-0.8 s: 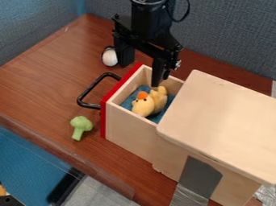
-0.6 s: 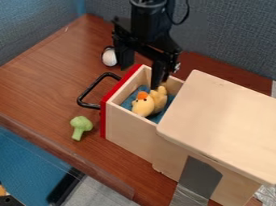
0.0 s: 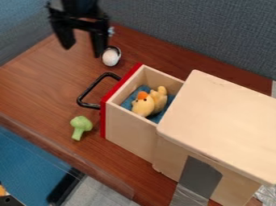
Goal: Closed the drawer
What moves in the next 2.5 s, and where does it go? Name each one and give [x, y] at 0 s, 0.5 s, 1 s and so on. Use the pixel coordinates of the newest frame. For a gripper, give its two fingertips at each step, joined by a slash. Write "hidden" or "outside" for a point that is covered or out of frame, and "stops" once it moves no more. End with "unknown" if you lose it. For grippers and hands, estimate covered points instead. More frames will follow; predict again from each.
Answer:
wooden drawer with red front and black handle: [138, 112] [138, 112] [144, 115] [163, 123] [183, 132] [193, 137]
yellow plush duck: [150, 102] [150, 102] [156, 105] [168, 110] hidden hidden
black robot gripper: [69, 46]/[99, 55] [76, 71]/[99, 77] [90, 90]/[105, 93] [116, 101]/[123, 103] [133, 109]/[139, 111] [137, 107]/[153, 113]

